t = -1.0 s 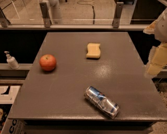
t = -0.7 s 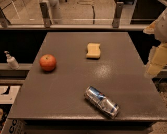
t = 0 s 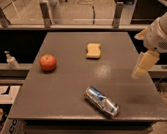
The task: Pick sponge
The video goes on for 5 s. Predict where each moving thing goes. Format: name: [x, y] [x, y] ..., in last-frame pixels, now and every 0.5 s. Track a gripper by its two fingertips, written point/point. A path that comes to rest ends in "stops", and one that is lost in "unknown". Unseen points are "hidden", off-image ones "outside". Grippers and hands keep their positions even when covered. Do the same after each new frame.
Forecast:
yellow sponge: [93, 51] [93, 51] [93, 51] [93, 51] [93, 51] [93, 51] [93, 51] [93, 51] [93, 50] [93, 47] [92, 44]
robot gripper: [134, 77]/[135, 37] [123, 71]/[127, 36] [113, 66]/[118, 35] [105, 63]/[110, 35] [99, 62]/[105, 37] [96, 62]/[103, 38] [94, 62]/[102, 40] [93, 60]/[99, 44] [93, 57]/[97, 45] [94, 55]/[97, 43] [94, 52]/[97, 41]

